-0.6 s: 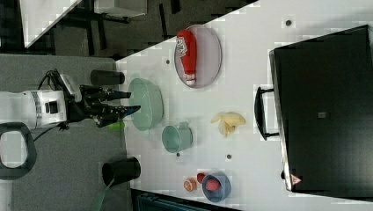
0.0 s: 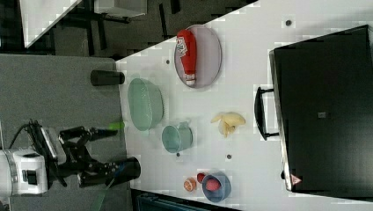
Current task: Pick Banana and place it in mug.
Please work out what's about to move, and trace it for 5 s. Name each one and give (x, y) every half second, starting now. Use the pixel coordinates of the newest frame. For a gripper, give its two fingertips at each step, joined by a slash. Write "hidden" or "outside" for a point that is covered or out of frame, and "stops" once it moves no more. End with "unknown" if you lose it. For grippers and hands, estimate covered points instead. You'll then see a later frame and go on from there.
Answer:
peeled toy banana: (229, 122) (229, 122) (229, 122) (227, 123) (221, 125) (211, 128) (183, 134) (155, 139) (141, 142) (157, 141) (165, 139)
black robot gripper: (118, 132)/(125, 166) (158, 128)/(167, 154) (198, 123)/(209, 143) (219, 121)/(230, 136) (214, 123)/(226, 135) (205, 125)/(217, 135) (178, 131)/(190, 140) (151, 137)/(164, 144) (138, 140)/(150, 147) (152, 138)/(162, 145) (155, 135)/(165, 146)

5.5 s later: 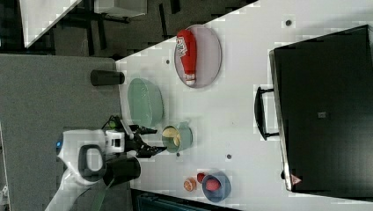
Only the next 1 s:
black robot gripper: (157, 131)/(167, 148) (141, 128)/(153, 149) (125, 124)/(140, 150)

